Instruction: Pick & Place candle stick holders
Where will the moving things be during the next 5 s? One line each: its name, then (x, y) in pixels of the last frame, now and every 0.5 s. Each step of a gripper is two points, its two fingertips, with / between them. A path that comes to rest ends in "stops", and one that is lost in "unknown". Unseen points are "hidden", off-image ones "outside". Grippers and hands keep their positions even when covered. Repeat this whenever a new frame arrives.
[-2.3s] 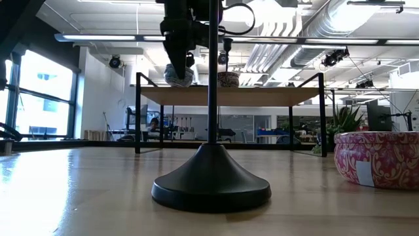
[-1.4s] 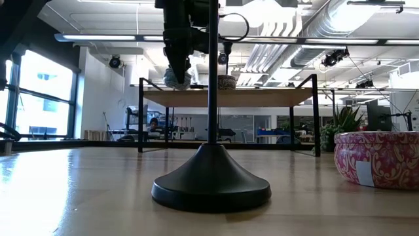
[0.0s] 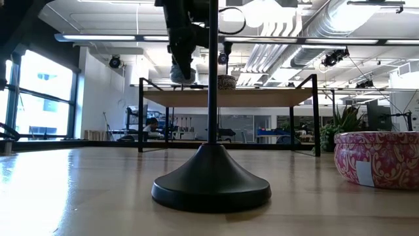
blue patterned ceramic pot: (183, 73) (184, 75) (183, 80) (182, 84) stops
robot's left gripper: (189, 80)/(190, 75) (190, 81)/(192, 75) (188, 87)/(190, 82) (187, 88)/(190, 83) (185, 88)/(188, 85) (188, 85)/(190, 82) (202, 61)/(205, 56) outside outside outside outside
robot's right gripper: outside outside outside outside outside outside outside outside outside outside (212, 38)/(247, 54)

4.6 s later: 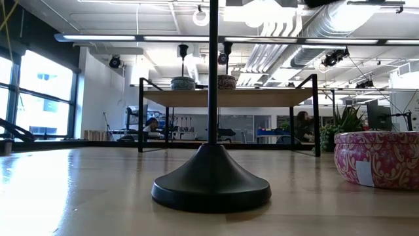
black candlestick holder: (212, 108) (212, 108) (212, 108) (217, 103) hidden hidden hidden hidden (273, 5) (260, 17) (261, 40)
robot's right gripper: outside/(297, 1) (202, 49)/(239, 62) (177, 48)/(214, 60) (186, 67)/(202, 71) (196, 50)/(197, 50) outside outside outside outside (254, 2)/(254, 2) (248, 35)/(248, 35)

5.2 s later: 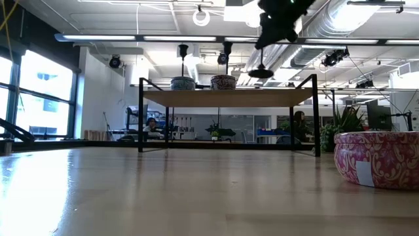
black candlestick holder: (262, 50) (270, 63) (274, 66) stops
robot's right gripper: (255, 48)/(255, 48) (264, 61)/(264, 61) (268, 69)/(268, 69) (264, 76)/(266, 77) (258, 71)/(265, 75) (256, 66)/(264, 70) (257, 45)/(265, 51) (259, 12)/(266, 18) outside outside outside

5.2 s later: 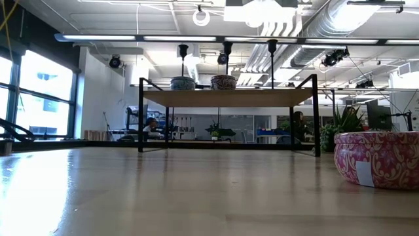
robot's left gripper: outside outside outside outside outside outside outside outside outside outside (103, 0)/outside

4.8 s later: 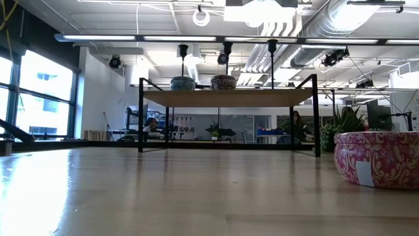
robot's left gripper: outside (92, 18)/outside (81, 42)/(34, 14) (76, 76)/(31, 58) (61, 79)/outside (62, 76)/outside (62, 75)/outside stops
robot's right gripper: outside outside outside outside outside outside/(329, 17) (335, 59)/(368, 65) (352, 93)/(380, 88) (340, 93)/(367, 89) (349, 89)/(372, 94) (379, 139)/(403, 125)

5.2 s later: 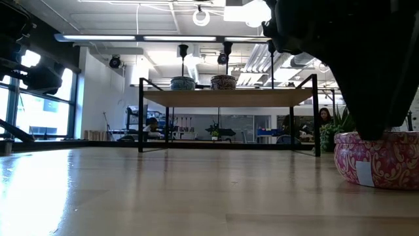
pink patterned ceramic pot: (382, 160) (383, 160) (384, 160) (383, 152) (362, 100) (289, 24) (274, 44) (264, 62) (262, 75) (260, 81) (259, 82)
robot's right gripper: (370, 139)/(392, 126) (361, 139)/(384, 126) (370, 186)/(390, 163) (372, 183)/(388, 164) (351, 122)/(370, 119) (268, 20)/(287, 36) (246, 44)/(262, 54) (254, 71)/(270, 77) (256, 87)/(273, 91) (248, 84)/(268, 91) (245, 69)/(264, 77)

